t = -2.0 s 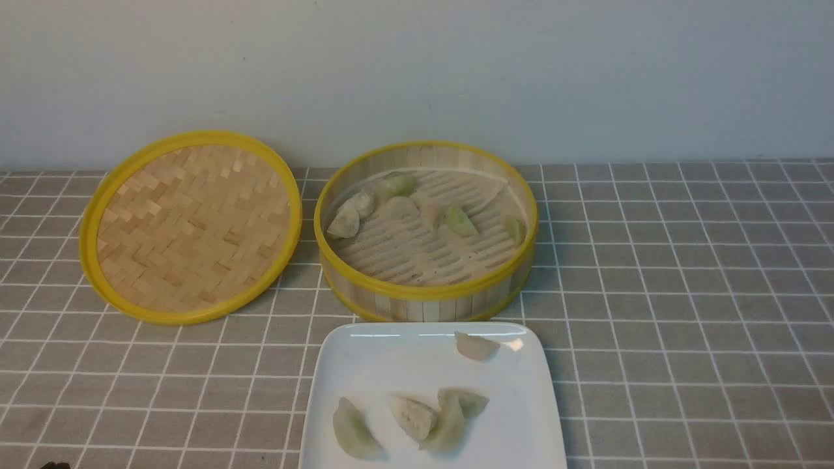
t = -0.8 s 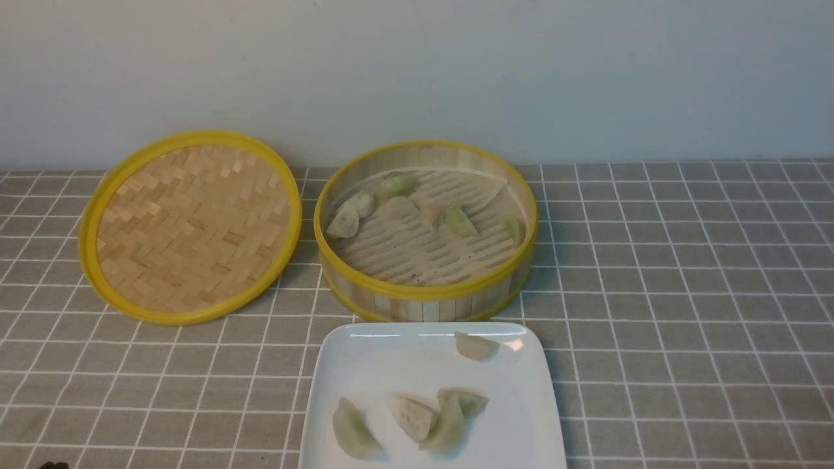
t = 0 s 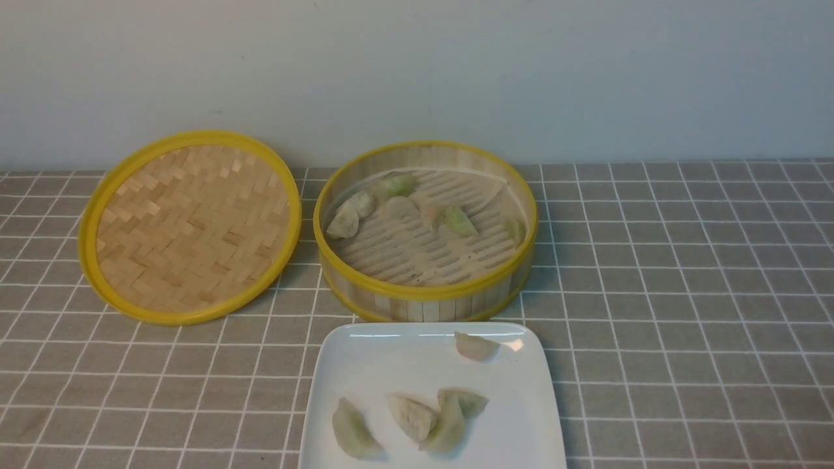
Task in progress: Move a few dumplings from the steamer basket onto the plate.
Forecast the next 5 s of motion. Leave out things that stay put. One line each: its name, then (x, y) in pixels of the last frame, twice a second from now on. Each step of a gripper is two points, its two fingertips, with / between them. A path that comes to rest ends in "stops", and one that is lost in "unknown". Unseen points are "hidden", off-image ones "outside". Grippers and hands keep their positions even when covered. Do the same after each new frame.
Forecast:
white dumpling: (344, 223) (344, 223) (344, 223) (344, 223) (344, 223) (343, 225) (340, 230) (341, 234) (352, 231) (380, 361) (395, 368)
robot's left gripper: outside (79, 174)/(79, 174) (287, 199)/(287, 199) (350, 200)/(351, 200) (342, 196)/(369, 208) (340, 209)/(367, 223) (346, 220)/(367, 230) (340, 203)/(359, 211) (362, 202)/(384, 209) (383, 346)/(403, 356) (376, 343)/(409, 358)
robot's right gripper: outside outside outside outside outside outside outside outside outside outside (809, 231)/(809, 231)

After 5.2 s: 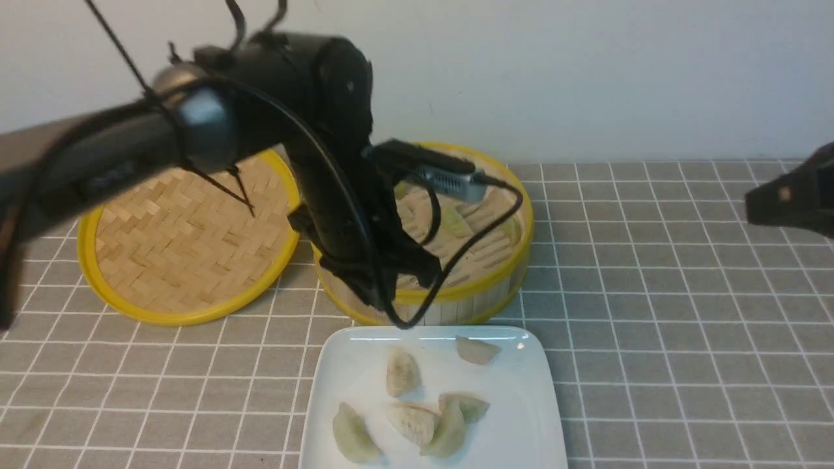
pale green dumpling: (509, 229) (509, 229) (509, 229) (509, 229) (508, 229) (493, 199) (470, 230) (466, 356) (465, 371) stops
robot's left gripper: (377, 304)/(386, 308) (267, 128)/(267, 128) (108, 217)/(108, 217) (90, 236)/(90, 236) (77, 228)/(77, 228) (76, 228)/(76, 228) (77, 234)/(77, 234) (95, 276)/(95, 276) stops
robot's right gripper: (758, 207)/(759, 207) (578, 192)/(579, 192) (502, 197)/(519, 185) (492, 222)/(513, 206) (498, 226)/(507, 218) (465, 175)/(474, 170) (451, 205)/(461, 199) (447, 352)/(460, 345) (413, 230)/(456, 209) (415, 265)/(455, 251) (431, 216)/(468, 197)

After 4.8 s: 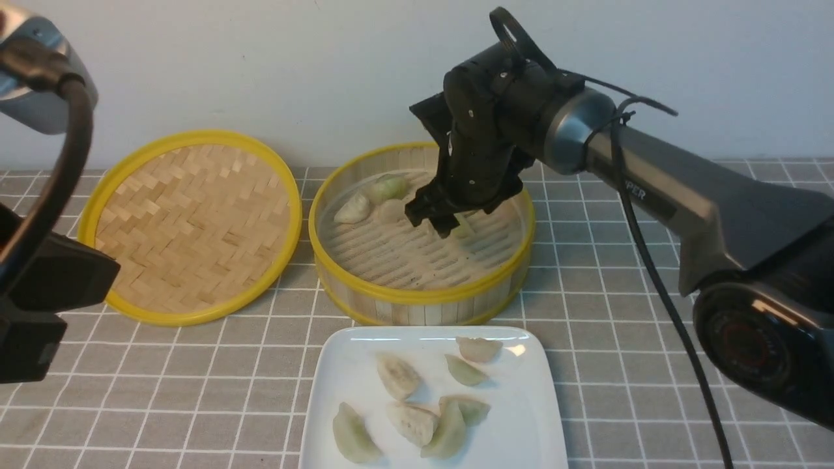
green dumpling: (455, 223) hidden hidden (469, 273) (496, 424) stops
robot's left gripper: (94, 276)/(94, 276) (94, 276)/(94, 276) (92, 275)/(92, 275) (87, 272)/(87, 272) (88, 272)/(88, 272) (95, 282)/(95, 282) (137, 278)/(137, 278) (203, 225)/(203, 225) (144, 234)/(144, 234) outside outside
robot's right gripper: (442, 228)/(481, 209) (445, 236)/(474, 222) (454, 197)/(466, 192) (459, 292)/(474, 286) (492, 427)/(513, 416) (498, 400)/(531, 383) (813, 122)/(813, 122) outside outside stops

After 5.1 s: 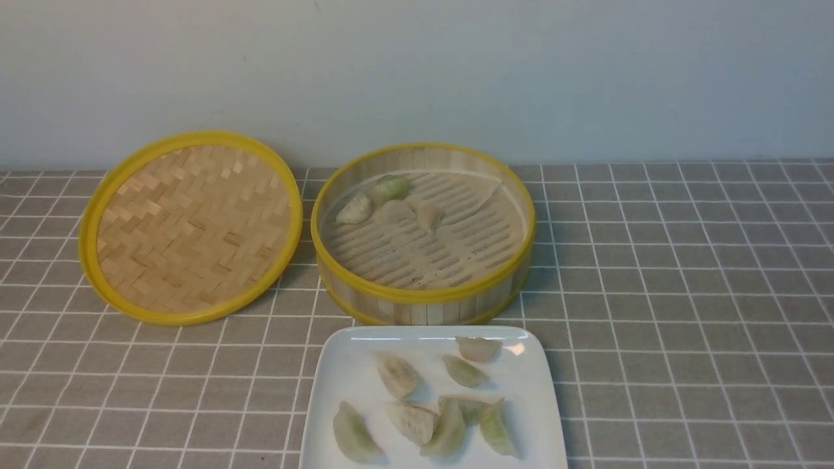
robot's left gripper: outside (18, 392)/(18, 392) outside stops

